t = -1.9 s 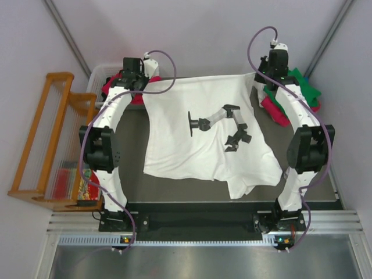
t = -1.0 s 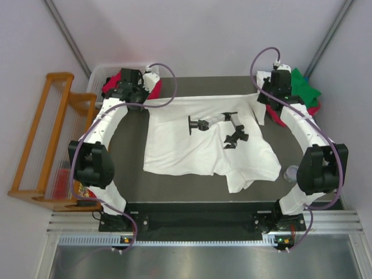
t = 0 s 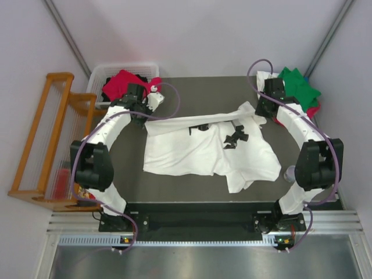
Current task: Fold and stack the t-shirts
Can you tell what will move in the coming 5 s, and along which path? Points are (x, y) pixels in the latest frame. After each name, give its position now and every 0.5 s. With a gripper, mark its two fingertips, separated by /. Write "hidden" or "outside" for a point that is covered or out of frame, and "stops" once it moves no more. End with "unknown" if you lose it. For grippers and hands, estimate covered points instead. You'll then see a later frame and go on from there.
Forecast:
robot's left gripper: (143, 123)/(143, 123) (143, 118)/(143, 118) (142, 102)/(142, 102) (141, 106)/(141, 106) (140, 125)/(140, 125) (142, 129)/(142, 129) (139, 124)/(146, 130) (161, 124)/(168, 131) (163, 127)/(170, 133) (162, 129)/(168, 133) (158, 125)/(164, 130)
robot's right gripper: (259, 114)/(259, 114) (257, 113)/(257, 113) (256, 105)/(256, 105) (256, 110)/(256, 110) (256, 120)/(256, 120) (256, 133)/(257, 133) (257, 133)/(257, 133) (247, 137)/(255, 138) (252, 120)/(267, 123) (258, 126)/(271, 130) (256, 128)/(268, 132)

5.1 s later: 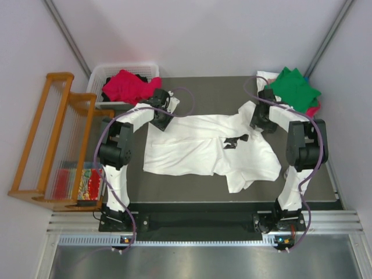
white t-shirt with robot print: (212, 147) (212, 147) (212, 148) (210, 149) (202, 148) (201, 149) (202, 150) (204, 151) stops
robot's left gripper: (157, 125)/(164, 130) (156, 129)/(162, 133) (156, 130)/(162, 133) (150, 133)/(156, 137) (134, 130)/(140, 133) (133, 133)/(139, 136) (134, 138)/(140, 142) (135, 138)/(141, 142) stops
robot's right gripper: (256, 129)/(269, 132) (259, 129)/(272, 133) (260, 128)/(273, 133) (276, 124)/(291, 130) (253, 137)/(268, 140) (250, 133)/(264, 136) (243, 138)/(255, 140) (247, 138)/(248, 138) (257, 141)/(263, 142) (255, 130)/(272, 135) (256, 124)/(270, 129)

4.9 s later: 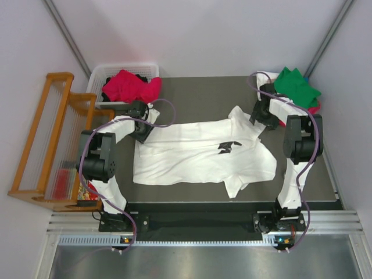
robot's right gripper: (255, 124)/(270, 129) (265, 126)/(266, 127) (265, 127)/(265, 127) (224, 126)/(224, 126) (218, 125)/(225, 123) (239, 119)/(246, 119) (238, 124)/(243, 124) (230, 126)/(236, 127) (232, 130)/(238, 131) (235, 131)/(235, 131) (255, 128)/(255, 128)

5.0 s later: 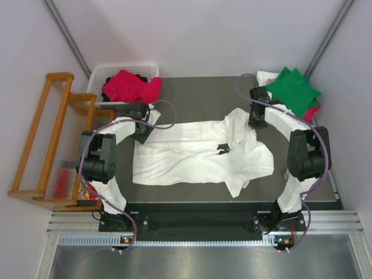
robot's right gripper: (255, 128)/(255, 128) (263, 137)/(263, 137) (264, 136)/(265, 136) (264, 135)/(282, 140) (251, 154)/(270, 157) (253, 148)/(271, 152) (268, 154)/(286, 163) (263, 136)/(282, 145) (236, 136)/(254, 142) (241, 138)/(258, 144) (245, 137)/(262, 143)

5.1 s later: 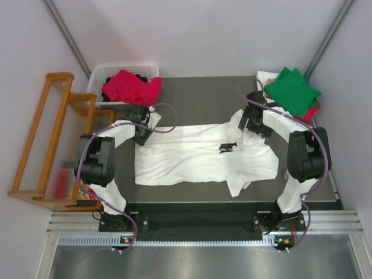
robot's right gripper: (245, 130)/(263, 137) (248, 128)/(254, 131) (243, 134)/(256, 139) (247, 136)/(254, 138) (251, 128)/(255, 129) (249, 133)/(253, 134) (247, 140)/(256, 141) (239, 147)/(247, 148) (239, 145)/(243, 146) (241, 145)/(245, 145) (244, 145)/(244, 145)

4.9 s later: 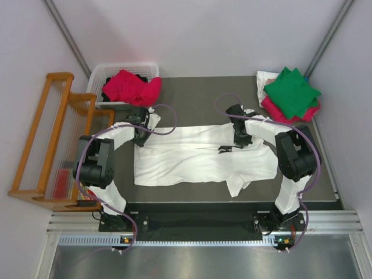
robot's right gripper: (244, 145)/(244, 145) (246, 138)/(246, 138) (236, 143)/(236, 143) (225, 155)/(239, 154) (240, 138)/(255, 139) (243, 139)/(257, 141) (237, 144)/(246, 145) (240, 138)/(250, 139) (239, 140)/(246, 141) (240, 152)/(249, 152) (251, 138)/(260, 139)

